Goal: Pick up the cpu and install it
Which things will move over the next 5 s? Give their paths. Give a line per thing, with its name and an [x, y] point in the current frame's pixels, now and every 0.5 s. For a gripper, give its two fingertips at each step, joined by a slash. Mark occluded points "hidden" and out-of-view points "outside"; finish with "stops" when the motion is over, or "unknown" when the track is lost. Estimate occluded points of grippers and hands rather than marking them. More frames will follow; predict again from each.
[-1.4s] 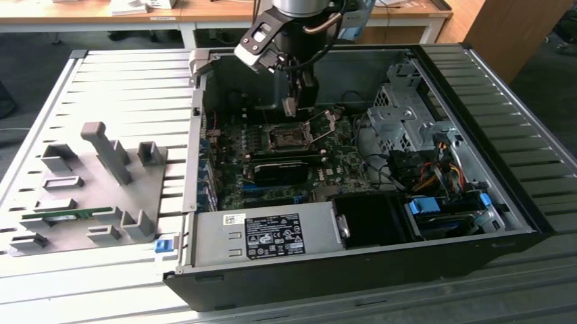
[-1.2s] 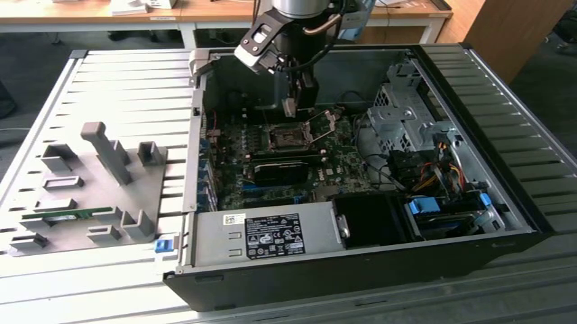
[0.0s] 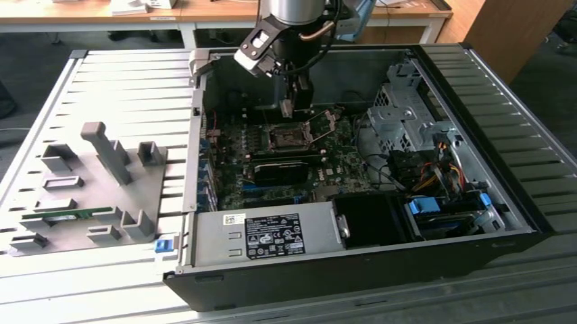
silver square CPU: [287, 108] [285, 109] [285, 111] [284, 113] [284, 115] [284, 117] [283, 119] [283, 120] [283, 122] stops
gripper: [300, 122]/[294, 105] [298, 123]/[293, 107] [296, 124]/[292, 108] [296, 127]/[292, 110] [296, 129]/[291, 112] [296, 130]/[291, 113] [296, 131]/[291, 115] [296, 134]/[291, 118] [295, 136]/[291, 120] stops

